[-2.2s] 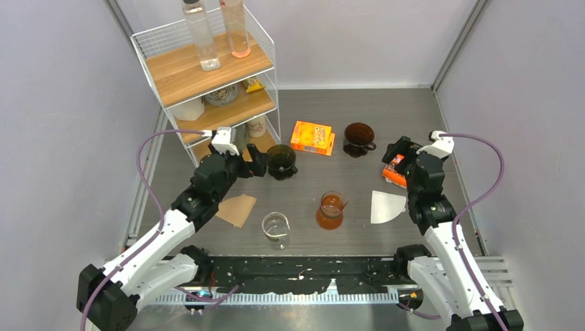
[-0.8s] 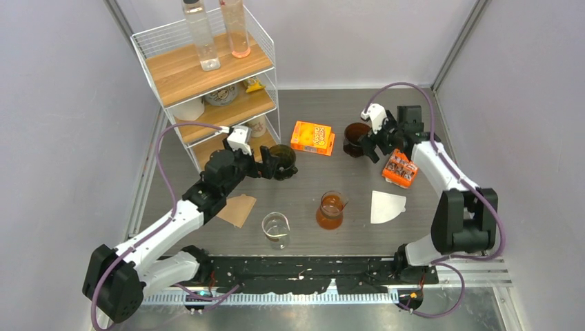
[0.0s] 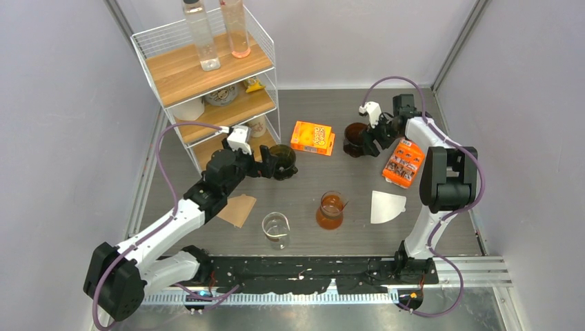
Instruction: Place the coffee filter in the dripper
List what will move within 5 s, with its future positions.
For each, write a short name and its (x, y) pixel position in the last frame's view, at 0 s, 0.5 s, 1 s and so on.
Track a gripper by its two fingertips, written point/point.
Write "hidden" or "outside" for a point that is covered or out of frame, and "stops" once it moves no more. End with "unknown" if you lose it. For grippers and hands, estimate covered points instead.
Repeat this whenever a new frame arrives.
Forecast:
brown coffee dripper: (358, 140) (357, 139) (359, 134) (360, 119) (345, 137) (333, 171) (333, 186) (334, 193) stops
robot's right gripper: (365, 153)/(376, 140) (367, 151)/(373, 145) (369, 148)/(371, 146) (371, 132)/(375, 130) (356, 155)/(360, 154) (347, 192)/(351, 189) (348, 208)/(352, 205) (349, 212)/(352, 209) (345, 215)/(357, 206) (342, 214)/(365, 197) (359, 164)/(391, 159)

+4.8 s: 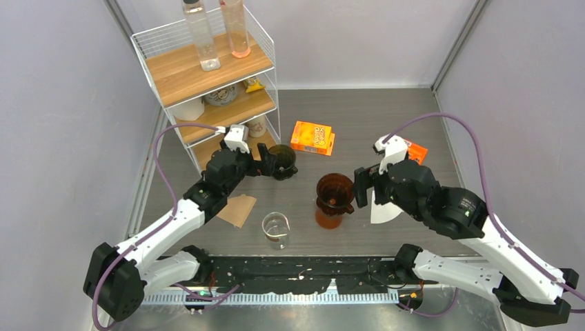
white paper coffee filter: (386, 207) (386, 207) (386, 207) (386, 207) (386, 206) (383, 204) (378, 200) (373, 199) (368, 173) (342, 141) (313, 137)
robot's left gripper: (250, 151)/(275, 154) (250, 150)/(275, 153) (256, 151)/(280, 156) (257, 151)/(280, 157) (255, 150)/(279, 155) (254, 150)/(277, 154) (252, 150)/(277, 154) (252, 150)/(277, 154) (256, 150)/(280, 156) (279, 136)/(297, 152) (287, 138)/(302, 154)
robot's right gripper: (351, 186)/(379, 174) (390, 155)/(420, 164) (390, 198)/(415, 211) (383, 198)/(407, 212) (381, 200)/(403, 213) (384, 198)/(400, 207) (386, 197)/(390, 199) (385, 196)/(386, 197) (391, 164)/(392, 164) (360, 136)/(360, 136) (323, 130)/(324, 130)

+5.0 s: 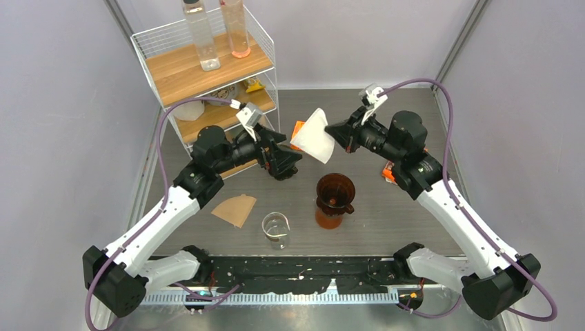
white paper coffee filter: (314, 136) (304, 143) (303, 145) (298, 161) (301, 164) stops
robot's left gripper: (286, 137)/(302, 154) (303, 149)/(306, 152) (303, 151)/(303, 152) (296, 165)/(296, 165) (298, 167)/(298, 168) (298, 168)/(298, 168) (297, 164)/(297, 164) (298, 166)/(298, 166) (297, 166)/(297, 167) stops
robot's right gripper: (325, 128)/(326, 128) (312, 136)/(313, 135) (308, 144)/(319, 130) (326, 147)/(348, 132) (317, 164)/(334, 142) (317, 160)/(335, 140) (315, 163)/(331, 143) (316, 161)/(333, 141) (318, 160)/(335, 138) (317, 155)/(336, 135) (318, 151)/(337, 133)

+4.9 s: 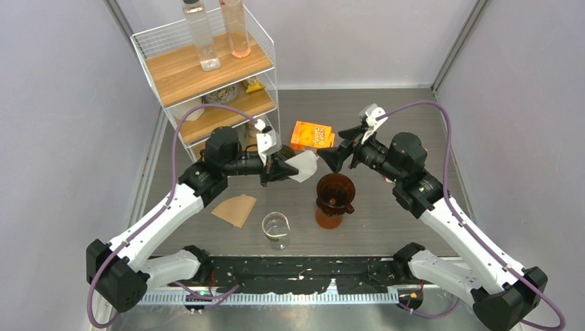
white paper coffee filter: (302, 165) (300, 167) (299, 167) (300, 165) (301, 166) (301, 173) (300, 178) stops
robot's left gripper: (298, 170)/(299, 171) (299, 167)/(300, 168) (300, 167)/(300, 167) (301, 169)/(301, 170) (302, 175)/(302, 175) (300, 181)/(300, 182) (299, 187)/(299, 188) (304, 166)/(303, 190) (306, 172)/(306, 172) (304, 175)/(304, 175) (304, 178)/(304, 178)
robot's right gripper: (318, 150)/(338, 133) (315, 167)/(328, 144) (311, 173)/(322, 149) (312, 162)/(328, 142) (311, 161)/(326, 141) (310, 164)/(321, 144) (310, 172)/(311, 167) (309, 171)/(310, 170) (312, 169)/(313, 169) (326, 170)/(332, 161) (317, 171)/(327, 158)

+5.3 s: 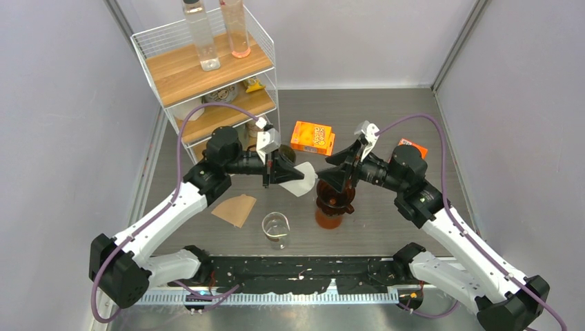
robot's right gripper: (316, 173)/(325, 159) (316, 174)/(324, 160) (311, 175)/(319, 161) (307, 175)/(314, 161) (305, 179)/(310, 165) (299, 184)/(304, 169) (297, 181)/(300, 170) (299, 182)/(299, 180) (303, 180)/(304, 180) (307, 187)/(309, 176) (301, 189)/(304, 174)

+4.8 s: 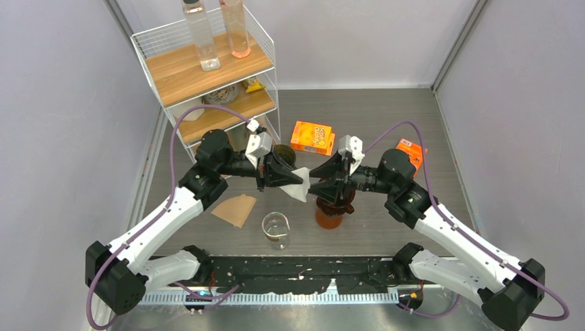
white paper coffee filter: (296, 185) (300, 184) (301, 185) (297, 192) (297, 195) (296, 196) (294, 183) (308, 140) (312, 141) (310, 142) (308, 144)
robot's left gripper: (303, 180)/(303, 180) (303, 180)/(303, 180) (303, 182)/(303, 182) (301, 189)/(301, 189) (300, 191)/(300, 192) (301, 191)/(300, 192) (302, 171)/(300, 193) (276, 134)/(294, 157) (289, 129)/(310, 147) (287, 128)/(312, 144) (284, 125)/(309, 138)
robot's right gripper: (304, 189)/(307, 174) (299, 187)/(302, 173) (301, 183)/(301, 182) (306, 190)/(307, 182) (304, 193)/(304, 186) (300, 196)/(300, 195) (301, 184)/(301, 183) (311, 142)/(312, 141) (314, 143)/(315, 143) (311, 144)/(312, 144) (309, 146)/(310, 146)

